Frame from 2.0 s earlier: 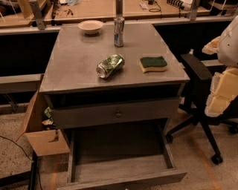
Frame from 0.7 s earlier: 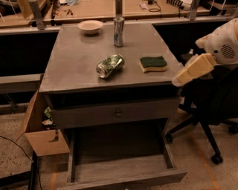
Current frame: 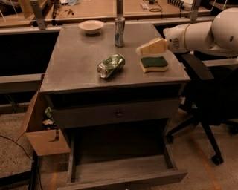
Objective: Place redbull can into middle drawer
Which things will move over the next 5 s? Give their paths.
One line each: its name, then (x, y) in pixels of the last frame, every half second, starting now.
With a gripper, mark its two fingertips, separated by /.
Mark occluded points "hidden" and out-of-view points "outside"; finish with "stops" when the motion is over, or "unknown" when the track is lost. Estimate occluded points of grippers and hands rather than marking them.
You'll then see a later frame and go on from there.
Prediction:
silver and blue Red Bull can: (119, 32) (119, 32) (119, 32) (119, 32) (119, 32) (119, 32) (119, 32) (121, 31) (127, 29) (132, 29) (137, 33)
robot gripper: (138, 52)/(164, 32) (137, 50)/(164, 31) (131, 52)/(157, 31) (120, 51)/(147, 30) (108, 45)/(133, 29) (104, 39)/(124, 26) (106, 35)/(122, 24) (112, 30)/(120, 25) (120, 24)/(125, 22) (127, 25)/(131, 20) (132, 28)/(135, 23)

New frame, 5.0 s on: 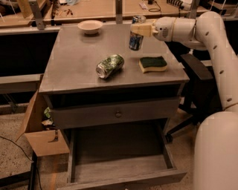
silver and blue Red Bull can: (137, 33) (135, 34) (140, 27) (149, 21) (155, 21) (155, 50) (144, 81) (140, 86) (134, 94) (126, 104) (123, 107)
robot gripper: (132, 28)/(135, 23) (129, 29)/(133, 23) (135, 22)/(139, 16) (144, 13)/(149, 7) (152, 7)/(157, 1) (150, 42)/(155, 35) (137, 75)/(144, 67) (133, 82)/(140, 73) (127, 92)/(134, 82) (120, 104)/(126, 93) (118, 108)/(123, 97)

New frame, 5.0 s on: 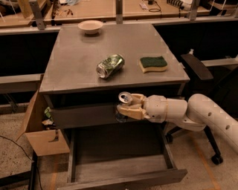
silver and blue Red Bull can: (123, 107) (120, 117) (115, 134) (110, 144) (105, 150) (104, 152) (102, 156) (101, 160) (100, 163) stops
robot gripper: (118, 108)/(123, 97) (115, 119)/(120, 107) (110, 137)/(115, 124) (105, 148)/(109, 135) (100, 155)/(102, 142) (100, 157)/(101, 143) (97, 161)/(98, 148) (96, 164)/(96, 152) (96, 167)/(94, 155) (99, 172)/(99, 150) (105, 174)/(106, 143)

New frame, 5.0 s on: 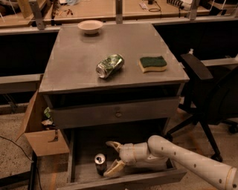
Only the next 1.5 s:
robot gripper: (105, 174)/(106, 143) (118, 175)/(121, 138) (125, 167)/(130, 144) (130, 160)/(135, 148)

